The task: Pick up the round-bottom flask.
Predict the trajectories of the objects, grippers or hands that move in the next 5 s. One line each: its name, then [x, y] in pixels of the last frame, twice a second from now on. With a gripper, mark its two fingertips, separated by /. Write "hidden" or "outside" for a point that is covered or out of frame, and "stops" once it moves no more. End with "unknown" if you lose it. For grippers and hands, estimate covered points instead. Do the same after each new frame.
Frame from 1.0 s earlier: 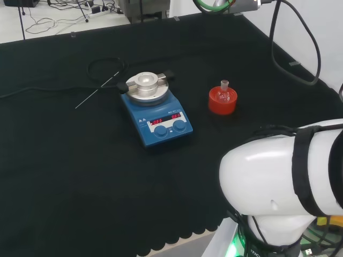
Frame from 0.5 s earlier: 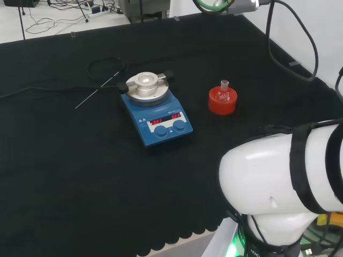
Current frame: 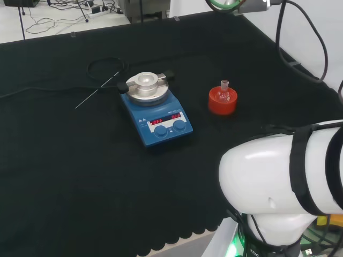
robot gripper: outside outside [215, 21]/[211, 16] [219, 38]/[214, 33] [223, 55]/[218, 49] [226, 70]/[220, 64] [225, 82]/[220, 75] [225, 86]/[220, 80] [223, 89]/[218, 83] [223, 91]/[218, 85] [223, 93]/[218, 86]

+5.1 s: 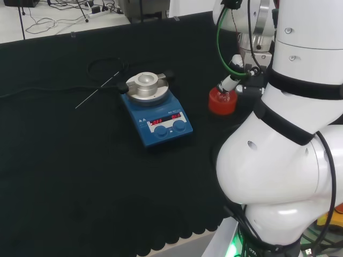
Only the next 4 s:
small glass round-bottom flask: [223, 93] [223, 93] [223, 93] [223, 93] [223, 93] [223, 93] [223, 92] [223, 89] [223, 80]
robot gripper: [223, 93]/[218, 87] [222, 94]/[217, 88] [222, 94]/[217, 88] [224, 92]/[219, 85] [224, 91]/[219, 85] [222, 92]/[217, 85] [221, 92]/[216, 86] [221, 90]/[216, 83] [222, 80]/[217, 74]

